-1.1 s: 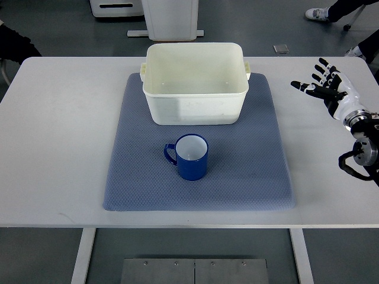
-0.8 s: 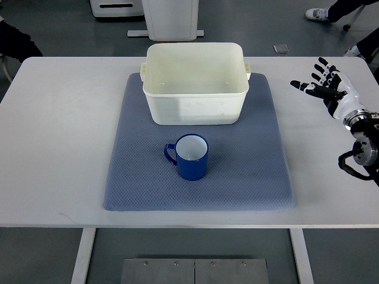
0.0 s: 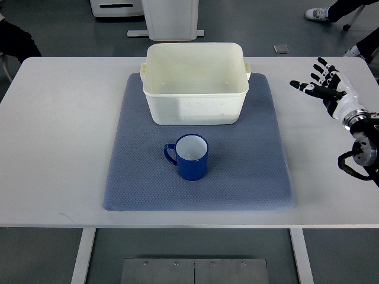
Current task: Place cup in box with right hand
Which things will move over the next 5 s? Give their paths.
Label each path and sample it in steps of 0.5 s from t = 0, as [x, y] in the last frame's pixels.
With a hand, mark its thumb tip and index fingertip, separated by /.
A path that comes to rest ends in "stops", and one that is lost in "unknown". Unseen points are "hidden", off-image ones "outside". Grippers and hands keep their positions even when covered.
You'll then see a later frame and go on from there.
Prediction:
right robot hand: [291, 83]/[319, 59] [291, 81]/[319, 57] [292, 80]/[320, 56] [280, 61]/[306, 30] [257, 62]/[274, 20] [217, 97]/[215, 38] [205, 122]/[199, 64] [193, 146]/[186, 91] [186, 162]/[177, 109] [182, 169]/[175, 120] [182, 170]/[175, 131]

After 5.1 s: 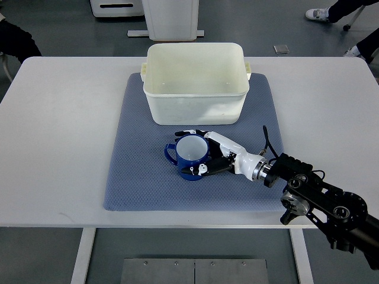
blue mug: [191, 157] [191, 149] [208, 104] [216, 52] [211, 48] [208, 62] [203, 75] [185, 84] [179, 88] [178, 89] [177, 91]
right robot hand: [182, 170]/[175, 134] [180, 158]/[176, 130] [197, 116]/[192, 84] [202, 61]/[205, 29] [195, 52]/[204, 28] [192, 66]/[202, 42] [189, 75]/[201, 39] [190, 75]/[208, 30] [214, 74]/[235, 35] [244, 75]/[268, 45] [274, 76]/[301, 55]

